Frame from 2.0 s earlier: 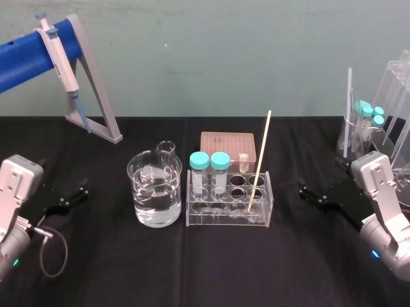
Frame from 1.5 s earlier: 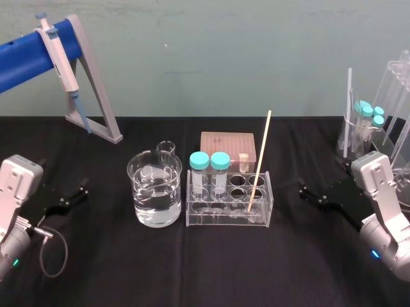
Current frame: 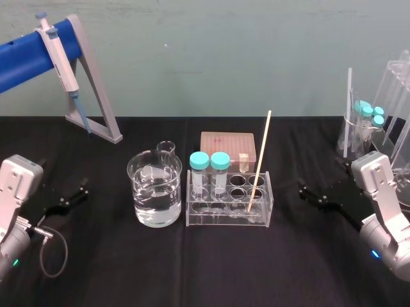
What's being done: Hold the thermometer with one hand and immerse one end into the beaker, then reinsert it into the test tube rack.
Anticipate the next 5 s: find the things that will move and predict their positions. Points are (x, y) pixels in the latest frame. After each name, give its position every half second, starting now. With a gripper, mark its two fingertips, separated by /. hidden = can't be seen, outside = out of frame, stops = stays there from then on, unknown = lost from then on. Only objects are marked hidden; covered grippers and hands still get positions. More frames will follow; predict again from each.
robot's right gripper: (298, 178)/(333, 159) (298, 178)/(333, 159) (298, 178)/(333, 159) (298, 178)/(333, 159) (298, 170)/(332, 152) (297, 141)/(334, 125) (286, 119)/(315, 120) (269, 125)/(293, 133) (252, 137)/(277, 143) (241, 134)/(266, 139) (242, 136)/(256, 139)

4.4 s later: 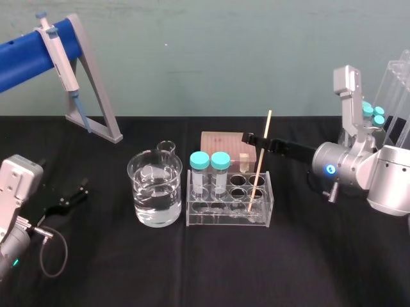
thin wooden stick (thermometer): (259, 161) (259, 161) (258, 160) (260, 155) (260, 123) (254, 76) (211, 71) (153, 98) (145, 135) (151, 146) (155, 153)
robot's right gripper: (243, 134)/(268, 140) (241, 135)/(258, 138) (249, 138)/(254, 139) (255, 137)/(257, 138) (265, 119)/(268, 119) (269, 54)/(271, 54) (183, 32)/(186, 31) (138, 80)/(140, 78) (129, 120)/(131, 118) (140, 127)/(142, 126) (142, 136)/(144, 135)

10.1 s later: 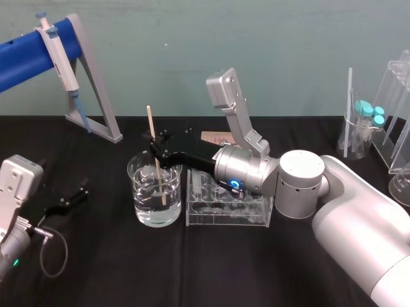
thin wooden stick (thermometer): (156, 155) (156, 155) (156, 155) (152, 141) (164, 85) (224, 59) (262, 75) (271, 103) (273, 115) (266, 123) (264, 133)
robot's right gripper: (142, 136)/(144, 134) (142, 136)/(144, 134) (142, 136)/(144, 134) (139, 124)/(141, 122) (144, 69)/(146, 67) (213, 19)/(215, 17) (264, 59)/(266, 57) (262, 85)/(265, 84) (266, 95)/(268, 94) (258, 104)/(260, 103) (256, 114)/(258, 113)

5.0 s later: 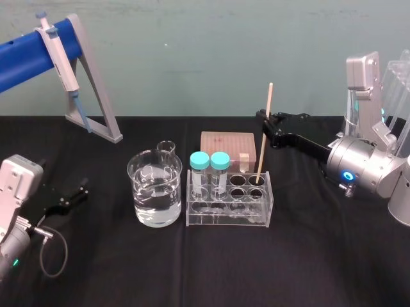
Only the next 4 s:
thin wooden stick (thermometer): (264, 133) (261, 136) (259, 144) (260, 152) (259, 155) (255, 158) (250, 160) stops
robot's right gripper: (256, 114)/(258, 113) (252, 117)/(254, 116) (250, 125)/(252, 124) (252, 134)/(254, 133) (252, 139)/(255, 138) (246, 141)/(259, 134) (241, 144)/(267, 132) (267, 125)/(296, 114) (288, 145)/(320, 136)

